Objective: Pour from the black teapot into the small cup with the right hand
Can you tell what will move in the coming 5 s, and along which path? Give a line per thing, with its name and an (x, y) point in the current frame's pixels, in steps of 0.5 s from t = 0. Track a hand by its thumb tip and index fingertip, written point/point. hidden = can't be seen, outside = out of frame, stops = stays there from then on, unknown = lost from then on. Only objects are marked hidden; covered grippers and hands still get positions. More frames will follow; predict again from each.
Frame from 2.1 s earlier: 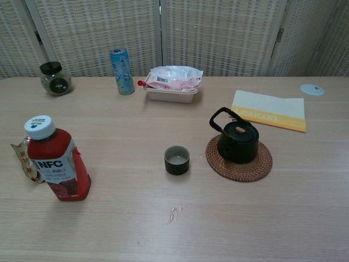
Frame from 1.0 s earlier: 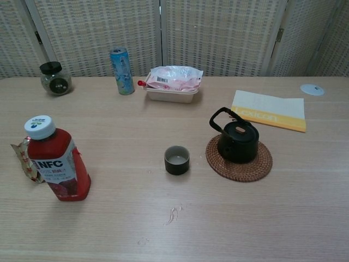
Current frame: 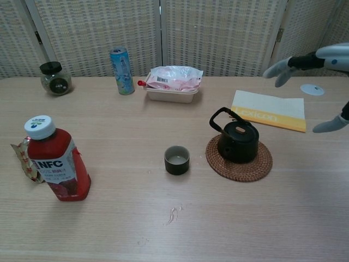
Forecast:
black teapot: (236, 138) (236, 138) (236, 138) (236, 138) (236, 138) (240, 139) (243, 139) (248, 144) stops
right robot hand: (315, 130)/(264, 75) (272, 131)/(229, 85) (244, 135)/(206, 96) (229, 139)/(196, 106) (225, 144)/(195, 115) (228, 142)/(199, 113) (250, 141)/(216, 110) (286, 149)/(252, 120) (298, 155)/(267, 129) (292, 161)/(264, 139) (289, 166)/(265, 146)

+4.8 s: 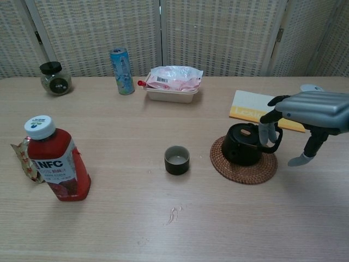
black teapot: (248, 144) (249, 145) (249, 145) (250, 146) (251, 145) (255, 147) (256, 147) (256, 146) (254, 142) (259, 135) (267, 135)
right robot hand: (289, 164)/(264, 144) (290, 169)/(267, 150) (291, 172)/(268, 152) (294, 176)/(274, 159) (297, 182)/(280, 166) (288, 176)/(288, 159) (275, 168)/(286, 151) (254, 155)/(282, 133) (245, 140)/(276, 115) (245, 130)/(277, 104) (251, 122)/(286, 104)

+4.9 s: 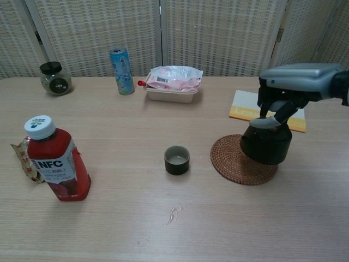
black teapot: (267, 136) (266, 134) (264, 131) (248, 128) (227, 125) (204, 122) (197, 122) (192, 122) (189, 122) (190, 121) (189, 118)
right robot hand: (250, 123)/(286, 105) (252, 115)/(285, 103) (250, 117)/(281, 103) (232, 116)/(261, 102) (209, 117)/(233, 101) (184, 121)/(201, 104) (177, 126)/(189, 109) (172, 129)/(182, 112) (170, 131)/(178, 115) (171, 130)/(179, 116) (171, 128)/(178, 115)

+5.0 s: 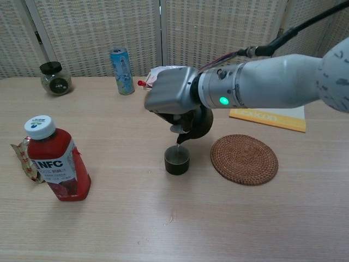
black teapot: (189, 118) (190, 118) (190, 119) (189, 120) (191, 121) (200, 121) (236, 122) (257, 130) (259, 136) (255, 138) (254, 140)
right robot hand: (171, 128)/(178, 115) (172, 129)/(179, 116) (172, 131)/(178, 118) (171, 133)/(178, 119) (171, 130)/(178, 116) (179, 122)/(192, 105) (218, 115)/(240, 98) (240, 121)/(266, 106) (243, 128)/(268, 112) (247, 141)/(269, 114) (250, 144)/(271, 114)

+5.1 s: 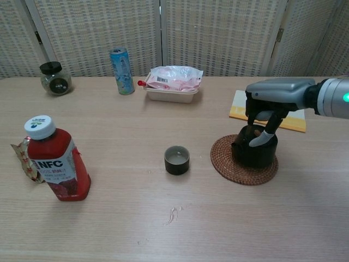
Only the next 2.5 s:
black teapot: (255, 140) (250, 141) (249, 144) stops
right robot hand: (250, 145)/(272, 115) (246, 145)/(270, 116) (248, 151)/(268, 125) (250, 151)/(260, 134) (251, 138)/(224, 92) (290, 118)/(263, 64)

